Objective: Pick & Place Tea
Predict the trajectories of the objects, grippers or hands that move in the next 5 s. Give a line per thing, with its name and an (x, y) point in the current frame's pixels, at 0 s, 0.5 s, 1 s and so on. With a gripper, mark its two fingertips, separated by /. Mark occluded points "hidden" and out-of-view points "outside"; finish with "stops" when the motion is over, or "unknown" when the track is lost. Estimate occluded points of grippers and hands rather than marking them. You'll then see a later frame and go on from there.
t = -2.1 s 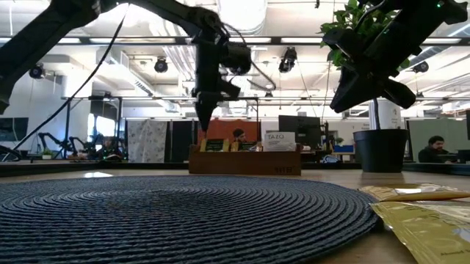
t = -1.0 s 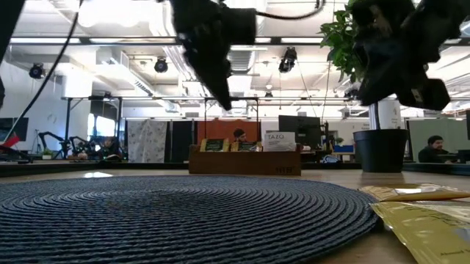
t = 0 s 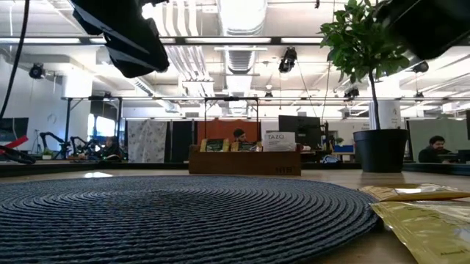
yellow tea packet: (445, 232) (445, 232) (445, 232) (445, 232) (445, 232) (445, 232) (446, 229) (440, 177) (417, 88) (367, 57) (341, 42)
robot's left gripper: (163, 62)/(156, 48) (195, 68)/(191, 49) (293, 71)/(300, 46) (387, 116)/(418, 84) (438, 115)/outside outside (464, 224)/outside (431, 206)/outside outside outside (327, 10)/(341, 10)
robot's right gripper: outside outside outside outside outside outside outside outside (429, 82)/(429, 82) (368, 45)/(368, 45) (347, 39)/(347, 39)

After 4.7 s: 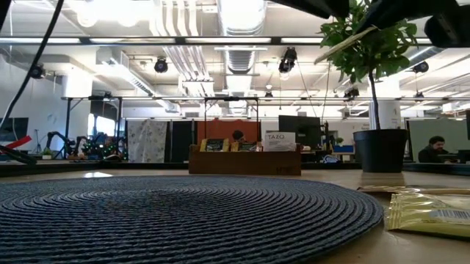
yellow tea packet: (347, 44) (338, 41) (329, 38) (320, 35) (319, 43) (311, 43) (286, 27) (240, 4) (200, 17) (189, 32) (198, 47)
robot's left gripper: (328, 6)/(342, 5) (324, 16)/(337, 17) (309, 27)/(321, 31) (312, 34)/(321, 37) (321, 37)/(322, 37) (291, 72)/(291, 72) (280, 13)/(280, 13) outside (176, 21)/(175, 20) (181, 45)/(181, 45) (194, 49)/(193, 49)
robot's right gripper: (357, 39)/(357, 39) (344, 37)/(344, 37) (338, 26)/(338, 26) (338, 25)/(338, 25) (336, 22)/(339, 26) (338, 1)/(345, 17) outside outside outside/(237, 16) (211, 24)/(217, 34) (210, 31)/(214, 40)

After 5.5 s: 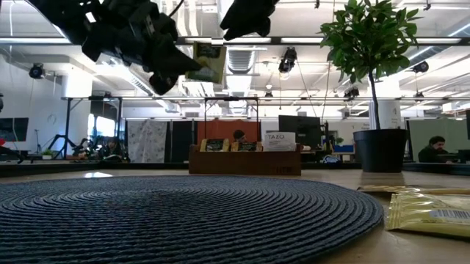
yellow tea packet: (206, 62) (208, 59) (209, 57) (212, 70) (211, 105) (211, 132) (214, 142) (216, 146) stops
robot's left gripper: (200, 70)/(200, 69) (203, 60)/(203, 60) (203, 62)/(203, 60) (194, 93)/(196, 89) (181, 94)/(182, 90) (167, 72)/(169, 67) (156, 80)/(158, 75) (156, 81)/(158, 76) (154, 86)/(156, 81) (162, 86)/(163, 79) (171, 95)/(171, 87)
robot's right gripper: (222, 28)/(225, 38) (218, 40)/(221, 49) (216, 52)/(217, 54) (220, 61)/(220, 61) (216, 103)/(216, 103) (215, 129)/(215, 129) (216, 141)/(216, 141) (224, 146)/(226, 146) (218, 100)/(222, 102) (279, 87)/(280, 92) (409, 94)/(407, 106)

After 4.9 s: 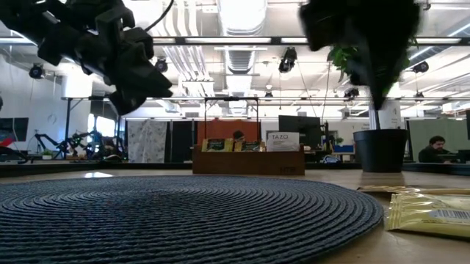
yellow tea packet: (439, 213) (439, 213) (439, 213) (434, 213) (438, 214) (441, 206) (425, 165) (388, 84) (342, 25) (314, 35) (298, 29)
robot's left gripper: (170, 94)/(170, 86) (185, 101)/(184, 92) (245, 109)/(244, 98) (319, 145)/(322, 129) (384, 205)/(398, 189) (398, 221)/(415, 210) (393, 217)/(409, 206) (321, 73)/(329, 56) outside (247, 11)/(252, 1) (256, 21)/(260, 11)
robot's right gripper: (376, 98)/(374, 107) outside outside outside outside outside (468, 170)/outside (430, 112)/(430, 112) (358, 20)/(358, 20) (323, 38)/(323, 38) (311, 32)/(311, 32)

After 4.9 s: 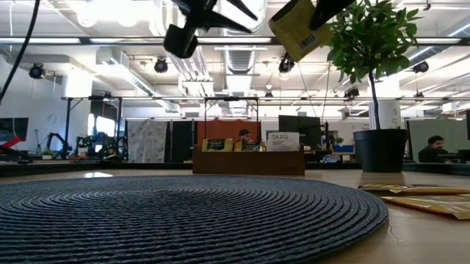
yellow tea packet: (300, 29) (291, 31) (289, 35) (288, 40) (286, 39) (285, 39) (284, 39) (283, 40) (281, 46) (263, 63) (225, 83)
robot's left gripper: (250, 30)/(255, 20) (255, 30)/(259, 22) (260, 23)/(262, 16) (266, 40)/(269, 33) (266, 48)/(269, 41) (267, 44)/(269, 37) (267, 44)/(269, 36) (271, 48)/(273, 44) (272, 47)/(272, 47) (266, 61)/(266, 61) (228, 68)/(228, 68)
robot's right gripper: (313, 30)/(313, 30) (302, 33)/(302, 33) (298, 40)/(298, 40) (296, 41)/(296, 41) (295, 41)/(295, 41) (293, 41)/(293, 41) (292, 43)/(292, 43) (289, 43)/(289, 43) (287, 42)/(287, 42) (294, 29)/(297, 24) (345, 25)/(349, 25)

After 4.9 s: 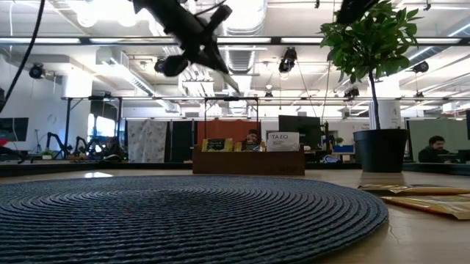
yellow tea packet: (229, 81) (200, 96) (203, 124) (207, 137) (204, 142) (205, 142) (207, 142) (208, 143) stops
robot's left gripper: (228, 74)/(228, 74) (203, 87)/(203, 87) (208, 119)/(208, 119) (213, 131)/(213, 131) (204, 140)/(204, 140) (212, 138)/(212, 138) (215, 137)/(213, 138) (219, 133)/(218, 135) (226, 124)/(226, 125) (231, 127)/(231, 128) (221, 109)/(223, 109)
robot's right gripper: (340, 27)/(344, 26) (356, 28)/(360, 28) (363, 32)/(367, 33) (369, 40)/(372, 40) (379, 48)/(382, 48) (379, 48)/(382, 48) (378, 47)/(381, 47) (377, 47)/(380, 47) (378, 50)/(381, 49) (379, 50)/(381, 50) (383, 53)/(386, 52)

